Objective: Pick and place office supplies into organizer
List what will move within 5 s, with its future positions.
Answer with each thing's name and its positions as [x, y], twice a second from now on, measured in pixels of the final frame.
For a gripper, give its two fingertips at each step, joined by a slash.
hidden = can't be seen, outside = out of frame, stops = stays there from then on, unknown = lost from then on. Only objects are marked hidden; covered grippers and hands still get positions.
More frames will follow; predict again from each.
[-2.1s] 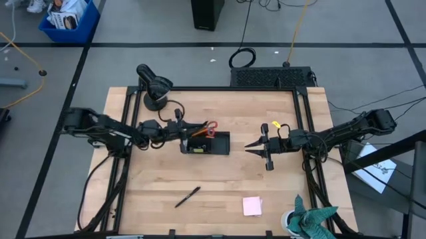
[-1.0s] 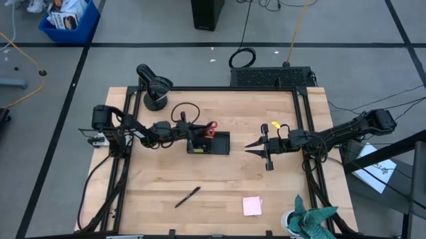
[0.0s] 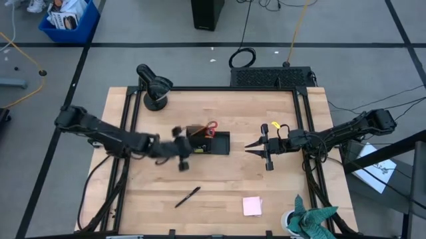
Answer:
black pen: [188, 197] hidden [188, 197] [188, 197] [188, 197] hidden [196, 195] [201, 192] [209, 185] [224, 165] [222, 150]
robot's left gripper: [199, 144]/[200, 148] [191, 191]/[192, 195] [194, 193]/[196, 197] [191, 188]/[195, 198] [190, 187]/[195, 196] [191, 190]/[193, 194] [200, 191]/[200, 192] [204, 191]/[205, 192] [215, 184]/[215, 185] [234, 163]/[235, 164] [233, 147]/[233, 148]

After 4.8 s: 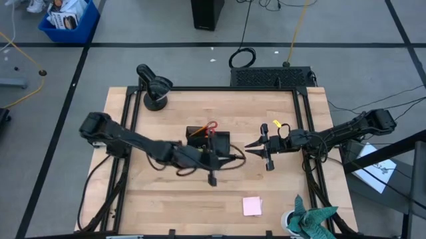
black pen: [229, 157] [211, 138] [194, 137] [196, 134] stops
robot's left gripper: [236, 157]/[236, 158] [217, 138]/[217, 139] [201, 139]/[200, 140] [198, 130]/[198, 131] [205, 126]/[205, 127] [206, 126]/[206, 127] [206, 128]/[206, 129] [206, 128]/[206, 131] [203, 128]/[204, 135] [179, 142]/[178, 147] [175, 179]/[175, 179]

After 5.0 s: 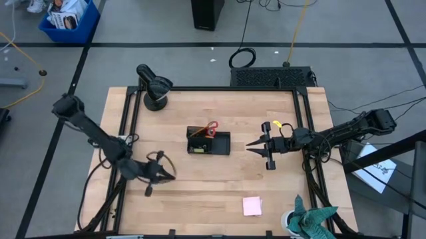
pink sticky note pad: [252, 206] [252, 206] [252, 206] [252, 206] [252, 206] [252, 206] [252, 206] [251, 205] [246, 200] [236, 185] [234, 185]
robot's left gripper: [175, 179]/[175, 179] [178, 175]/[178, 175] [180, 177]/[180, 177] [181, 175]/[180, 176] [182, 173]/[182, 174] [182, 174]/[182, 175] [182, 175]/[182, 176] [180, 178]/[180, 179] [181, 177]/[180, 178] [181, 177]/[181, 178] [182, 173]/[182, 174]
robot's right gripper: [247, 148]/[246, 145] [246, 146]/[245, 143] [245, 154]/[245, 151] [241, 178]/[240, 175] [239, 207]/[238, 204] [251, 228]/[251, 227] [267, 220]/[267, 220] [264, 214]/[264, 214] [253, 207]/[253, 207] [242, 191]/[242, 191] [227, 203]/[227, 203]

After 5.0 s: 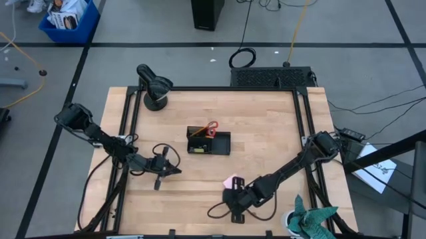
robot's left gripper: [182, 173]/[182, 174] [180, 176]/[180, 176] [186, 189]/[185, 190] [207, 188]/[206, 190] [212, 184]/[208, 189] [212, 188]/[211, 190] [224, 197]/[224, 197] [227, 187]/[227, 187] [229, 181]/[229, 181] [231, 185]/[230, 185] [227, 182]/[227, 182]
robot's right gripper: [227, 203]/[227, 203] [229, 192]/[229, 192] [227, 181]/[227, 181] [243, 172]/[246, 167] [245, 176]/[249, 169] [248, 175]/[252, 171] [245, 176]/[249, 172] [240, 179]/[243, 175] [237, 181]/[239, 178] [236, 184]/[239, 181] [237, 186]/[239, 183]

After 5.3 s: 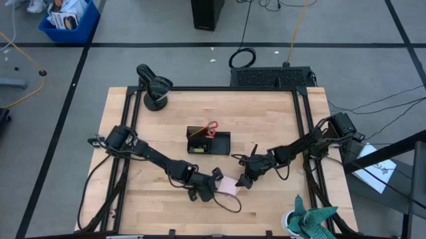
pink sticky note pad: [228, 186] [229, 187] [230, 187] [231, 182] [232, 179] [232, 179] [230, 176] [224, 162] [221, 143] stops
robot's left gripper: [216, 190]/[216, 190] [217, 196]/[217, 197] [223, 205]/[222, 205] [228, 191]/[228, 191] [228, 184]/[228, 184] [226, 186]/[226, 187] [223, 188]/[223, 189] [186, 183]/[186, 183] [169, 194]/[169, 194] [162, 199]/[161, 200] [162, 198]/[162, 199]
robot's right gripper: [236, 185]/[239, 181] [236, 184]/[238, 181] [236, 183]/[239, 179] [236, 183]/[238, 179] [236, 184]/[238, 179] [234, 182]/[235, 181] [231, 182]/[231, 181] [226, 164]/[226, 164] [224, 145]/[224, 145] [222, 138]/[222, 138] [223, 143]/[223, 143]

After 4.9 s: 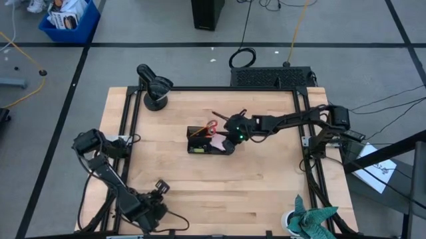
robot's left gripper: [162, 198]/[161, 199] [165, 196]/[164, 196] [166, 194]/[166, 195] [166, 195]/[165, 196] [165, 196]/[164, 196] [165, 195]/[165, 196] [165, 195]/[165, 196] [165, 194]/[164, 195] [176, 182]/[176, 182] [175, 150]/[175, 150] [173, 133]/[173, 133]
robot's right gripper: [222, 143]/[222, 143] [224, 142]/[224, 141] [221, 145]/[221, 145] [220, 146]/[221, 145] [221, 145]/[223, 139] [218, 144]/[219, 138] [221, 142]/[221, 142] [219, 145]/[219, 145] [217, 148]/[217, 148] [225, 151]/[225, 151] [233, 129]/[233, 129]

